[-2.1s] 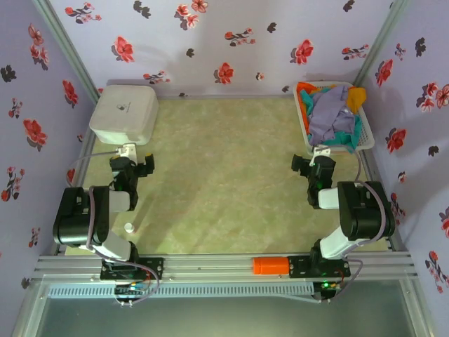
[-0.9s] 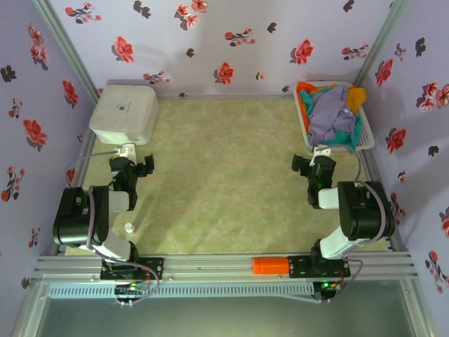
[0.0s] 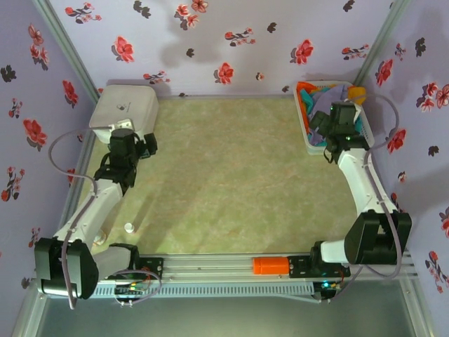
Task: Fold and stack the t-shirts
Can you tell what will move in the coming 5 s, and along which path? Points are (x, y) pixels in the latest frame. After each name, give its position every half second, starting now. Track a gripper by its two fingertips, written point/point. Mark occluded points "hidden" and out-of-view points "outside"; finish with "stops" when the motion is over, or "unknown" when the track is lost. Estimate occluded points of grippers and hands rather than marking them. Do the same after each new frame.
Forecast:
purple t-shirt: (330, 114) (330, 114) (330, 115) (330, 115) (322, 119) (307, 128) (281, 165) (265, 189) (265, 190) (264, 190) (258, 188)
robot's left gripper: (124, 143)/(148, 137) (139, 164)/(161, 159) (146, 181)/(167, 175) (148, 183)/(168, 178) (152, 182)/(171, 177) (155, 169)/(174, 163) (158, 184)/(172, 179) (159, 184)/(174, 180) (170, 199)/(185, 195) (204, 208)/(222, 208) (210, 194)/(212, 194)
robot's right gripper: (321, 120)/(344, 134) (329, 119)/(346, 133) (324, 114)/(336, 124) (328, 117)/(328, 117) (338, 97)/(338, 97) (286, 113)/(286, 113) (249, 189)/(249, 189) (211, 189)/(231, 184) (253, 170)/(274, 173) (275, 177)/(295, 185) (282, 177)/(302, 186)

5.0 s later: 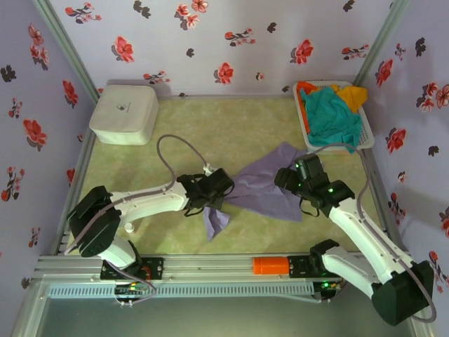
purple t-shirt: (260, 188) (233, 184) (228, 183) (227, 183) (227, 183) (227, 183) (223, 190) (215, 195) (215, 194) (225, 189) (234, 184)
robot's left gripper: (212, 195)/(213, 195) (175, 158)/(187, 161) (197, 170)/(213, 170) (221, 187)/(236, 186) (228, 183)/(236, 183) (229, 182)/(229, 182) (202, 174)/(202, 174) (154, 200)/(154, 200) (144, 206)/(144, 206) (144, 197)/(144, 197) (156, 175)/(163, 174)
robot's right gripper: (281, 177)/(301, 186) (285, 180)/(305, 189) (286, 182)/(306, 191) (284, 182)/(304, 191) (285, 182)/(305, 191) (286, 181)/(305, 190) (285, 181)/(305, 190) (272, 184)/(290, 191) (276, 189)/(277, 190) (292, 158)/(292, 158) (301, 165)/(305, 167)

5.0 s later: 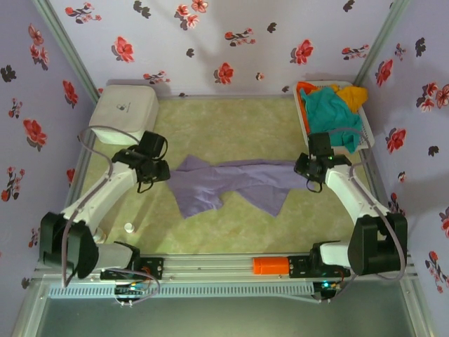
purple t-shirt: (234, 183) (234, 183) (234, 183) (233, 184) (229, 189) (225, 194) (227, 194) (230, 198) (232, 202) stops
robot's left gripper: (154, 175)/(164, 173) (168, 206)/(184, 202) (181, 217)/(195, 213) (184, 211)/(184, 211) (161, 227)/(162, 226) (154, 228)/(166, 223) (152, 195)/(164, 191) (164, 167)/(179, 164) (186, 160)/(202, 158) (197, 163)/(208, 163) (202, 163)/(202, 163)
robot's right gripper: (300, 167)/(305, 170) (295, 180)/(317, 192) (298, 181)/(316, 192) (301, 188)/(319, 199) (300, 192)/(317, 202) (298, 198)/(309, 205) (305, 199)/(305, 199) (314, 212)/(314, 212) (302, 204)/(323, 220) (282, 181)/(300, 190) (264, 172)/(275, 174)

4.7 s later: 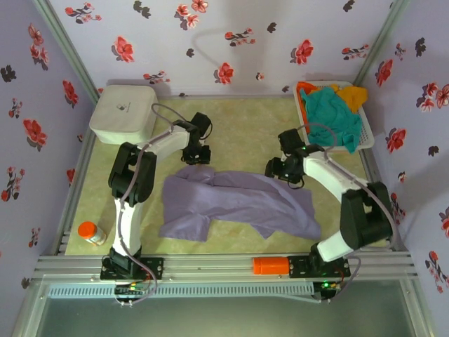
purple t-shirt: (233, 202) (233, 202) (235, 197) (232, 191) (234, 201) (237, 210) (237, 210) (237, 210) (237, 210) (233, 200) (219, 176)
robot's left gripper: (200, 164)/(205, 163) (201, 162)/(201, 162) (198, 159)/(198, 159) (184, 143)/(184, 143) (165, 184)/(165, 184) (164, 192)/(164, 192) (168, 191)/(168, 191) (168, 191)/(168, 191) (168, 191)/(168, 191) (168, 183)/(168, 183) (172, 123)/(172, 123)
robot's right gripper: (270, 174)/(284, 178) (261, 175)/(268, 175) (263, 173)/(263, 173) (272, 155)/(272, 155) (277, 211)/(287, 210) (268, 184)/(280, 184) (243, 195)/(255, 194) (246, 194)/(250, 193) (249, 193)/(249, 193) (256, 174)/(256, 174) (272, 126)/(272, 126)

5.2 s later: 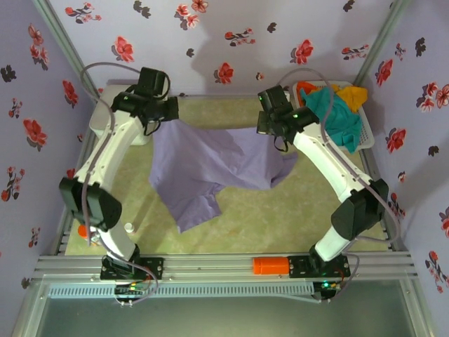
purple t-shirt: (213, 166) (216, 161) (217, 158) (217, 159) (217, 159) (217, 159) (217, 159) (212, 166) (210, 169) (208, 172) (208, 173)
robot's left gripper: (172, 112)/(172, 112) (166, 125)/(179, 123) (174, 200)/(190, 199) (175, 220)/(191, 216) (185, 219)/(185, 219) (166, 224)/(179, 220) (185, 223)/(188, 222) (169, 225)/(169, 225) (158, 234)/(158, 234) (159, 233)/(159, 233) (158, 229)/(158, 229)
robot's right gripper: (270, 123)/(270, 123) (265, 108)/(265, 108) (253, 91)/(268, 91) (261, 131)/(285, 131) (283, 177)/(303, 181) (293, 182)/(312, 190) (292, 178)/(311, 186) (298, 175)/(314, 184) (281, 174)/(290, 181) (275, 164)/(280, 168) (290, 172)/(290, 172)

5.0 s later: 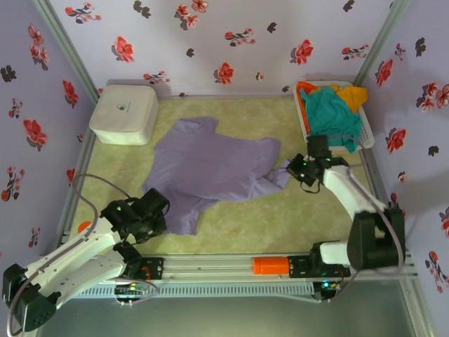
purple t-shirt: (208, 173) (218, 178) (220, 180) (220, 180) (220, 180) (222, 174) (224, 169) stops
robot's right gripper: (291, 171)/(291, 171) (303, 191)/(304, 193) (298, 189)/(310, 205) (285, 170)/(295, 177) (280, 155)/(280, 155) (277, 119)/(277, 119) (268, 138)/(287, 143) (273, 187)/(292, 193) (286, 204)/(305, 212) (295, 192)/(302, 196) (291, 197)/(299, 201)

